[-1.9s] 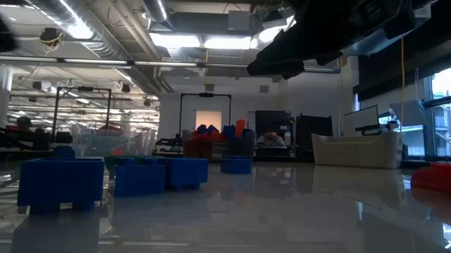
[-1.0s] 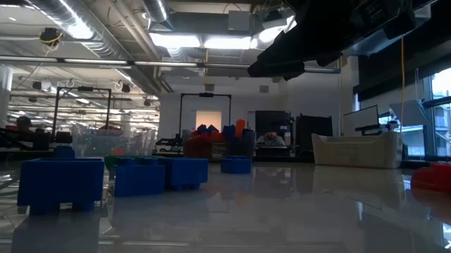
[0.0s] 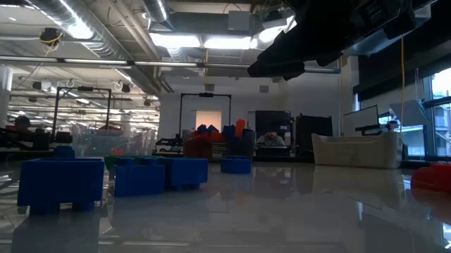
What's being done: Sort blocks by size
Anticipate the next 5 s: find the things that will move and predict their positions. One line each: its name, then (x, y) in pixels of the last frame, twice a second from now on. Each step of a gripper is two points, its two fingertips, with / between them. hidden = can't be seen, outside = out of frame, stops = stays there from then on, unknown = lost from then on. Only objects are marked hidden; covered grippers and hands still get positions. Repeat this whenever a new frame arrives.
small blue block: hidden hidden (66, 54) (113, 82) (129, 104) (123, 124) (121, 139) (119, 150) stops
robot's left gripper: outside outside (76, 59)/(70, 49) (136, 88)/(141, 88) (130, 103)/(136, 105) (121, 128)/(127, 131) (119, 137)/(126, 140) (117, 135)/(128, 138) (135, 96)/(143, 92) (111, 89)/(118, 79) (80, 102)/(94, 103)
robot's right gripper: (258, 62)/(249, 73) (260, 67)/(251, 77) (257, 64)/(247, 74) (220, 72)/(217, 80) (206, 93)/(205, 98) (208, 99)/(206, 101) (209, 103)/(207, 104) stops

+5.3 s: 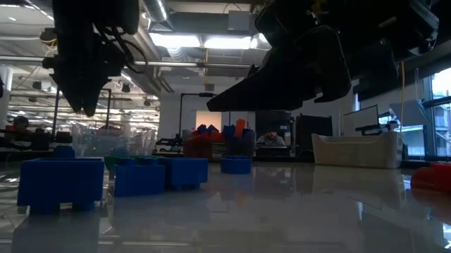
small blue block: (64, 155) (64, 155) (64, 155) (64, 155) (76, 145) (123, 109) (126, 108) (129, 107) (127, 115) (123, 128) (124, 139)
robot's left gripper: (80, 110)/(91, 115) (72, 124)/(75, 131) (63, 146)/(64, 154) (62, 160)/(63, 165) (76, 152)/(78, 155) (130, 109)/(134, 109) (138, 108)/(144, 108) (129, 111)/(136, 111) (132, 116)/(139, 115) (119, 131)/(126, 131) (118, 132)/(129, 131)
robot's right gripper: (210, 105)/(208, 107) (211, 106)/(208, 108) (211, 105)/(208, 107) (211, 105)/(208, 107) (211, 106)/(208, 108) (211, 106)/(208, 107) (212, 108)/(209, 109) (214, 112)/(210, 112) stops

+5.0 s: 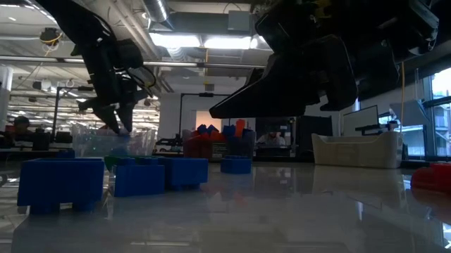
small blue block: (124, 139) (128, 152) stops
small blue block: (66, 156) (66, 156) (66, 156) (66, 156) (66, 156) (68, 156) (77, 156) (81, 155) (87, 149) (101, 132) (116, 115)
robot's left gripper: (118, 132)/(129, 131) (122, 114)/(132, 112) (96, 108)/(108, 105) (71, 128)/(85, 127) (62, 141)/(77, 143) (63, 149)/(79, 151) (73, 152)/(89, 153) (77, 153)/(92, 153) (79, 155)/(91, 156) (85, 154)/(94, 154) (122, 114)/(130, 111)

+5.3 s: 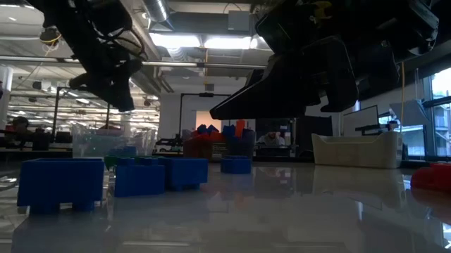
small blue block: (124, 105) (116, 107) (100, 135) (92, 153) stops
small blue block: (236, 165) (236, 165) (236, 165) (236, 165) (236, 165) (236, 165) (236, 165) (231, 160) (225, 153) (219, 145) (182, 90)
robot's left gripper: (122, 107)/(130, 106) (110, 109)/(119, 110) (106, 109)/(119, 110) (127, 93)/(135, 89) (130, 87)/(132, 79) (100, 111)/(96, 101) (86, 125)/(80, 116) (86, 143)/(80, 137) (88, 140)/(84, 134) stops
robot's right gripper: (215, 115)/(211, 115) (215, 115)/(211, 115) (215, 115)/(211, 115) (215, 117)/(212, 116) (216, 111)/(216, 110) (219, 104)/(221, 104) (226, 115)/(227, 116) (238, 150)/(231, 149) (233, 170)/(226, 168) (215, 151)/(214, 149) (171, 79)/(176, 81)

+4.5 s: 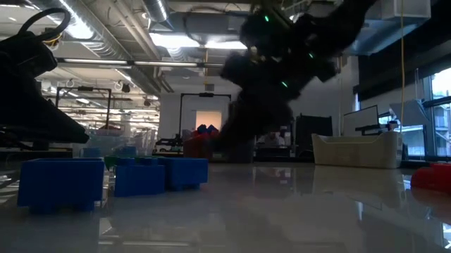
small blue block: (219, 145) (182, 90) (156, 77) (148, 82) (143, 91) (139, 108) (128, 132) (113, 150) stops
robot's right gripper: (215, 151)/(214, 149) (171, 79)/(176, 81) (153, 74)/(159, 76) (139, 76)/(147, 78) (139, 86)/(146, 88) (136, 97)/(143, 99) (136, 100)/(147, 102) (138, 43)/(148, 47) outside/(191, 4) (226, 22)/(217, 38) (224, 66)/(209, 83)

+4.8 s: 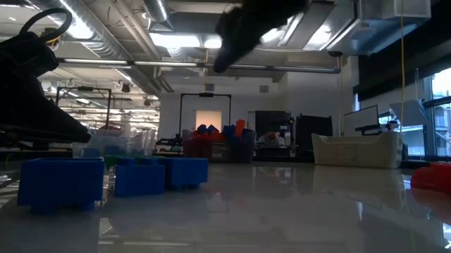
blue block: (183, 173) (183, 171) (184, 168) (181, 167) (166, 167) (160, 167) (163, 172) hidden (206, 172) (202, 122) (199, 84)
blue block: (140, 178) (140, 178) (140, 178) (139, 178) (135, 178) (133, 179) (131, 179) (123, 179) stops
green block: (133, 165) (133, 165) (134, 165) (134, 165) (132, 165) (131, 165) (121, 149) (79, 164) stops
robot's left gripper: (90, 139)/(86, 134) (91, 139)/(88, 134) (91, 139)/(88, 134) (91, 139)/(88, 133) (92, 138)/(88, 133) (92, 138)/(89, 133) (92, 137)/(89, 132) (92, 137)/(89, 132) (92, 138)/(89, 132) (93, 135)/(90, 130) (121, 109)/(123, 102)
robot's right gripper: (230, 50)/(216, 67) (209, 79)/(193, 98) (185, 153)/(177, 152) (180, 167)/(173, 162) (176, 163)/(173, 160) (173, 158)/(172, 156) (138, 151)/(149, 153) (164, 190)/(165, 178) (176, 192)/(175, 184) (170, 118)/(174, 116) (171, 95)/(175, 95)

